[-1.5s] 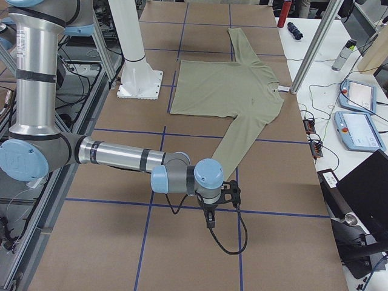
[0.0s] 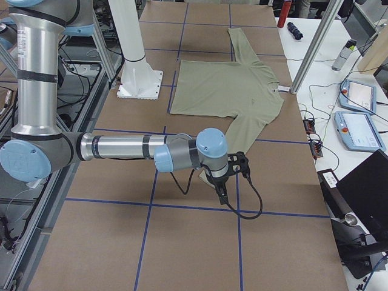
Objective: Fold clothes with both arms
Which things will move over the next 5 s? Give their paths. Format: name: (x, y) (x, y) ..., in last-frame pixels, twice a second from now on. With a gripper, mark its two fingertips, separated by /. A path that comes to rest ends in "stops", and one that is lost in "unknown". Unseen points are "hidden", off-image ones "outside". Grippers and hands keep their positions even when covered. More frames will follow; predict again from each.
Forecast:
robot's right gripper: (218, 179)/(223, 200) (223, 168)/(230, 189) (230, 162)/(232, 181) (229, 158)/(227, 175) (224, 169)/(223, 183) (223, 177)/(221, 190) (221, 179)/(220, 192) (221, 179)/(220, 191) (221, 184)/(221, 186) (226, 173)/(226, 174) (236, 138)/(236, 138)

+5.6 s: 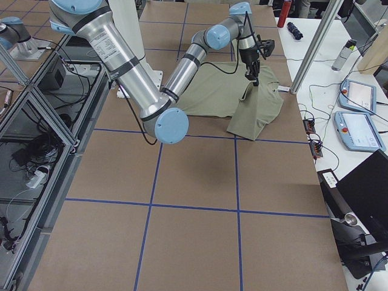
robot's left gripper: outside outside outside outside outside outside outside outside/(227, 5) (230, 11)/(225, 18) (227, 20)/(222, 26) (225, 27)/(221, 32)
robot's right gripper: (256, 87)/(256, 87) (268, 59)/(268, 59) (262, 54)/(262, 54) (254, 47)/(254, 48) (249, 46)/(249, 47) (252, 40)/(248, 47) (264, 37)/(261, 46) (276, 62)/(280, 73) (278, 110)/(288, 126) (259, 140)/(268, 159) (255, 141)/(264, 160)

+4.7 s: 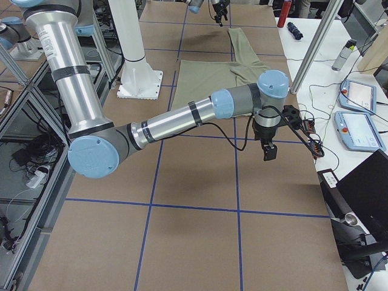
robot's left gripper: (226, 22)/(221, 28) (226, 28)/(222, 33) (229, 30)/(224, 34) (230, 28)/(225, 32) (230, 28)/(227, 31) (229, 29)/(227, 31) (229, 29)/(227, 31) (232, 26)/(232, 26) (247, 17)/(247, 17) (257, 24)/(257, 24) (254, 57)/(254, 57)
robot's right gripper: (257, 141)/(266, 159) (255, 142)/(263, 160) (254, 141)/(263, 160) (254, 141)/(262, 159) (253, 141)/(262, 159) (252, 142)/(261, 161) (251, 143)/(260, 162) (247, 149)/(255, 168) (240, 157)/(247, 176) stops

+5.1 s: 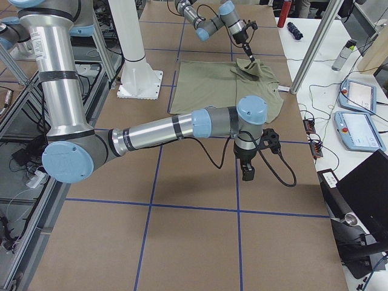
robot's left gripper: (253, 61)/(253, 61) (239, 87)/(238, 87) (232, 92)/(232, 92) (233, 88)/(231, 91) (241, 63)/(237, 69) (242, 39)/(237, 44) (243, 24)/(237, 29) (243, 21)/(236, 26) stops
robot's right gripper: (239, 159)/(245, 179) (239, 160)/(245, 180) (238, 160)/(244, 180) (243, 155)/(251, 174) (249, 129)/(256, 146) (248, 100)/(251, 112) (241, 86)/(243, 94) (233, 87)/(235, 92) (231, 92)/(233, 95) stops

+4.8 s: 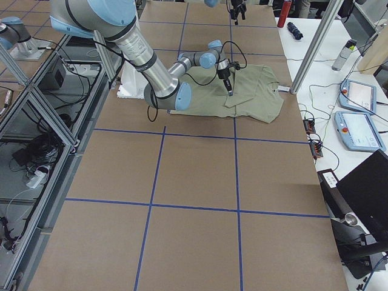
robot's left gripper: (243, 21)/(236, 26) (243, 21)/(236, 26) (242, 21)/(236, 26) (243, 21)/(236, 26) (241, 21)/(235, 26) (223, 30)/(221, 33) (200, 46)/(200, 48) (186, 57)/(188, 58) (184, 59)/(187, 61) stops
robot's right gripper: (231, 96)/(231, 96) (238, 97)/(238, 97) (248, 108)/(248, 108) (250, 110)/(251, 110) (245, 95)/(247, 103) (223, 88)/(221, 101) (197, 91)/(191, 105) (189, 92)/(182, 105) stops

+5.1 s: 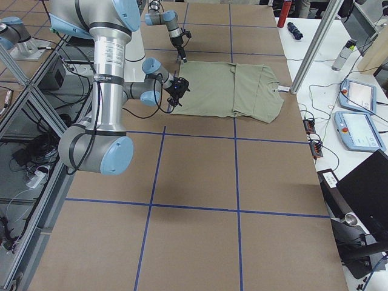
olive green long-sleeve shirt: (226, 90) (226, 90) (226, 90) (226, 90) (226, 90) (226, 90) (226, 90) (224, 88) (218, 85) (214, 83) (214, 86)
robot's left gripper: (183, 61)/(185, 63) (183, 63)/(185, 65) (183, 64)/(184, 64) (183, 60)/(183, 60) (182, 59)/(182, 59) (182, 58)/(182, 59) (182, 59)/(182, 59) (182, 58)/(182, 59) (179, 52)/(180, 52) (170, 26)/(170, 26) (181, 32)/(181, 32)
robot's right gripper: (189, 92)/(182, 105) (189, 92)/(181, 106) (187, 95)/(180, 107) (179, 101)/(173, 112) (177, 103)/(171, 113) (177, 106)/(171, 116) (177, 107)/(172, 115) (176, 110)/(175, 111) (176, 99)/(175, 100) (165, 76)/(165, 77) (180, 71)/(180, 72)

